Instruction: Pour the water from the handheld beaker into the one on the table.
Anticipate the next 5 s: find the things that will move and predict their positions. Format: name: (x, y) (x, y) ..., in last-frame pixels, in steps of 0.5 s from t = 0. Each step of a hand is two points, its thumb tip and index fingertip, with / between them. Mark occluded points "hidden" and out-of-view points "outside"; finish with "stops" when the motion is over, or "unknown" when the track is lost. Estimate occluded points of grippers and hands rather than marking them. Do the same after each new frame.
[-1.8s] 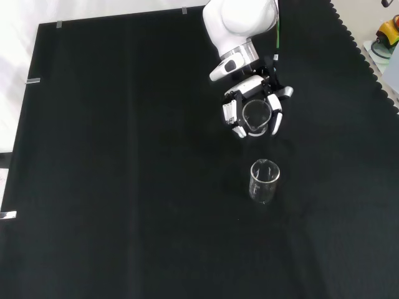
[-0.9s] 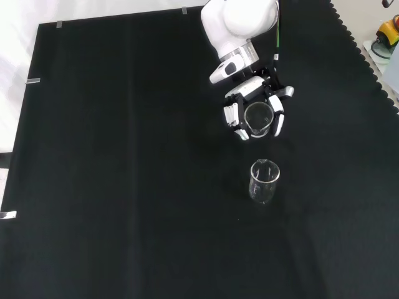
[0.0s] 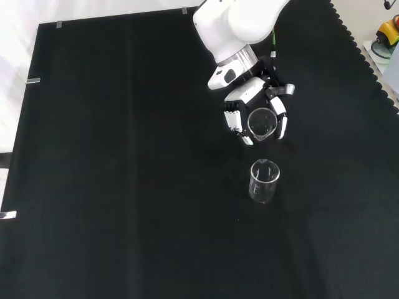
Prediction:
clear glass beaker: (262, 124) (266, 128) (270, 131) (271, 133) (270, 134) (267, 135) stops
white and black robot hand: (279, 138)/(252, 144) (283, 141)/(257, 148) (286, 143)/(261, 151) (287, 145)/(262, 153) (286, 145)/(261, 154) (284, 146)/(259, 155) (282, 147)/(257, 156) stops

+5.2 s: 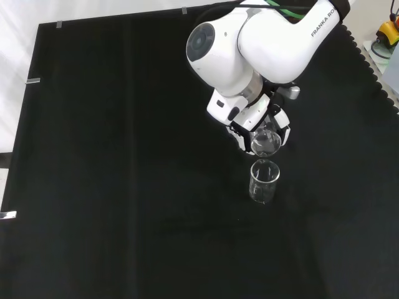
clear glass beaker: (266, 135) (266, 134) (266, 133) (269, 138) (272, 141) (272, 138) (269, 135) stops
white and black robot hand: (281, 145)/(255, 154) (282, 143)/(256, 153) (282, 142)/(256, 151) (285, 147)/(258, 157) (288, 150)/(260, 160) (289, 147)/(261, 157) (284, 144)/(257, 154) stops

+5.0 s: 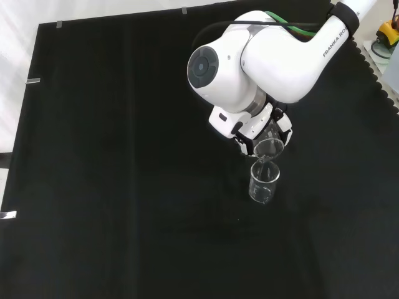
clear glass beaker: (267, 137) (271, 143) (272, 145) (272, 145) (272, 145) (272, 146) (272, 146) (272, 145) (272, 143) (272, 142) (270, 136)

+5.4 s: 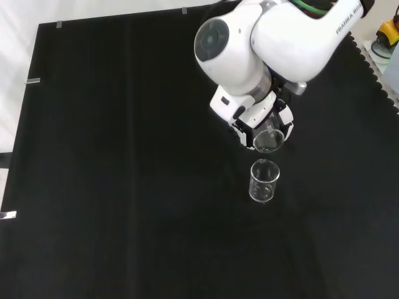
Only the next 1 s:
clear glass beaker: (268, 131) (267, 122) (266, 113)
white and black robot hand: (284, 140)/(255, 149) (283, 133)/(256, 142) (283, 126)/(256, 135)

